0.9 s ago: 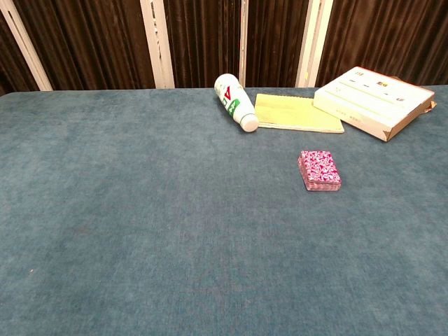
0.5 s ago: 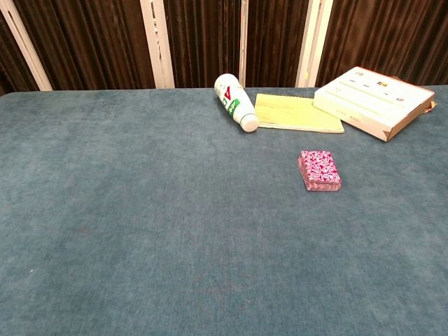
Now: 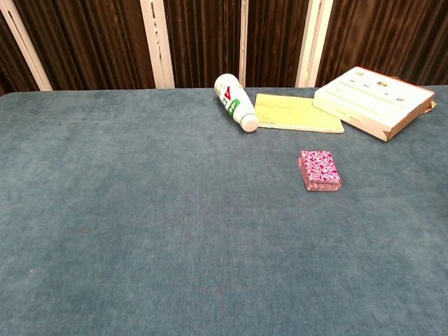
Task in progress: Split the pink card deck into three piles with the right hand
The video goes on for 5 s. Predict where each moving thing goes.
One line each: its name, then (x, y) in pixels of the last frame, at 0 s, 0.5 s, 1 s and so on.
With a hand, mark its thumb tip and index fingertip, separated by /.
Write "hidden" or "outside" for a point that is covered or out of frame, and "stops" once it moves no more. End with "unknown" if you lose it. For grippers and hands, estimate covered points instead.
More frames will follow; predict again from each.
pink patterned card packet: (320, 168) (320, 168) (320, 168) (320, 168) (320, 168) (320, 168) (319, 168) (319, 166) (329, 155) (352, 155) (370, 167)
right robot hand: outside (440, 158)/(402, 83) (354, 181)/(328, 126) (328, 178)/(311, 132) (330, 184)/(314, 144) (329, 186)/(315, 149) (329, 188)/(317, 153) (327, 186)/(318, 152) (339, 176)/(330, 140) (363, 176)/(352, 141) (381, 186)/(369, 151)

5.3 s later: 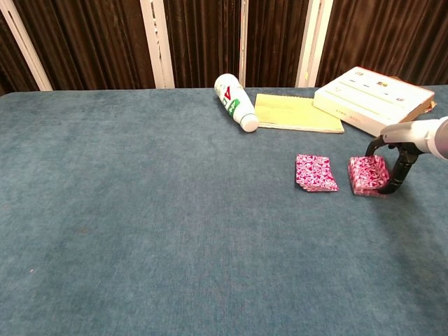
pink patterned card packet: (314, 171) (314, 171) (314, 171) (314, 171) (314, 171) (314, 172) (313, 172) (314, 167) (333, 153) (388, 147) (426, 161)
right robot hand: (382, 191)/(367, 156) (371, 186)/(354, 144) (335, 183)/(318, 140) (320, 188)/(305, 147) (320, 192)/(306, 151) (319, 191)/(306, 152) (319, 192)/(307, 158) (320, 188)/(308, 153) (341, 173)/(327, 138) (396, 169)/(380, 132) (433, 183)/(416, 146)

